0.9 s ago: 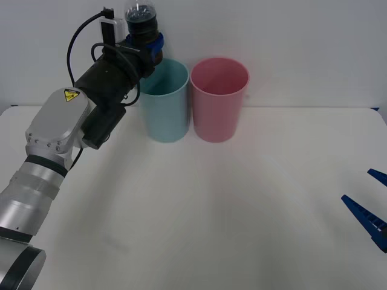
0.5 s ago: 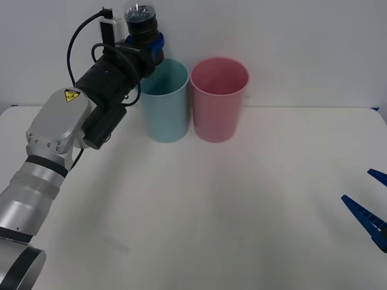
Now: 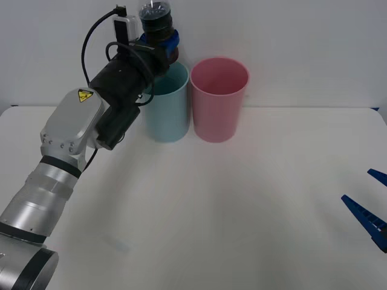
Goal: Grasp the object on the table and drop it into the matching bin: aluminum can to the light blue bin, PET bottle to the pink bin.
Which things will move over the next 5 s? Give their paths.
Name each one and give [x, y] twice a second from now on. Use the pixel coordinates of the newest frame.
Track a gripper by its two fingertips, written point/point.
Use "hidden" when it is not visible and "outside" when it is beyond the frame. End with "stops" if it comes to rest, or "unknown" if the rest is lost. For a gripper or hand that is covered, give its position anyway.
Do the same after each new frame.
PET bottle with dark drink: [159, 27] [188, 21] [214, 17] [225, 14] [224, 14] [223, 32] [216, 106] stops
robot's left gripper: [173, 29]/[165, 27] [199, 23]/[190, 21] [226, 19]/[216, 17] [234, 15]/[224, 12] [233, 15]/[223, 12] [243, 18]/[213, 11] [248, 22]/[208, 13] [232, 23]/[192, 20] [182, 38]/[146, 37] [117, 67]/[84, 58] [75, 112]/[44, 92]

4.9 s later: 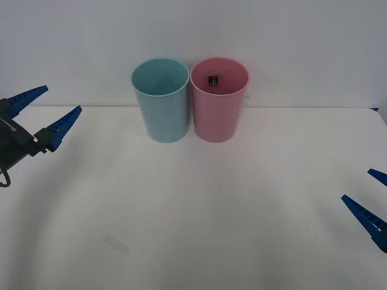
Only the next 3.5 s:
robot's left gripper: [77, 105]/[46, 87] [72, 156]/[41, 128] [49, 194]/[19, 160] [36, 214]/[6, 183] [34, 219]/[4, 188] stops

